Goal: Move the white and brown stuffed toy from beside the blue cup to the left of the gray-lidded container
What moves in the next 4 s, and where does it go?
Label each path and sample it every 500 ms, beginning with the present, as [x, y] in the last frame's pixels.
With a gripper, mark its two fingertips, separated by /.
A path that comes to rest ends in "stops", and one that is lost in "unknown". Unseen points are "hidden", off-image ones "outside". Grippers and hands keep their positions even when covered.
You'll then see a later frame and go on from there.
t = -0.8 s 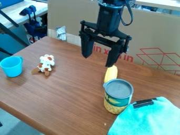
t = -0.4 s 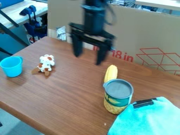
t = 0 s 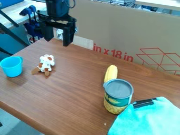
white and brown stuffed toy: [45, 65] [45, 65] [45, 65] [45, 65] [43, 65] [44, 67] [60, 76] [76, 88] [80, 99]
black robot gripper: [48, 41]/[66, 46] [36, 43]/[52, 46] [33, 51]/[48, 53] [34, 59]/[49, 61] [34, 63]/[49, 65] [38, 66]/[51, 70] [54, 74]/[68, 80] [70, 86]/[84, 93] [75, 97]/[88, 105]

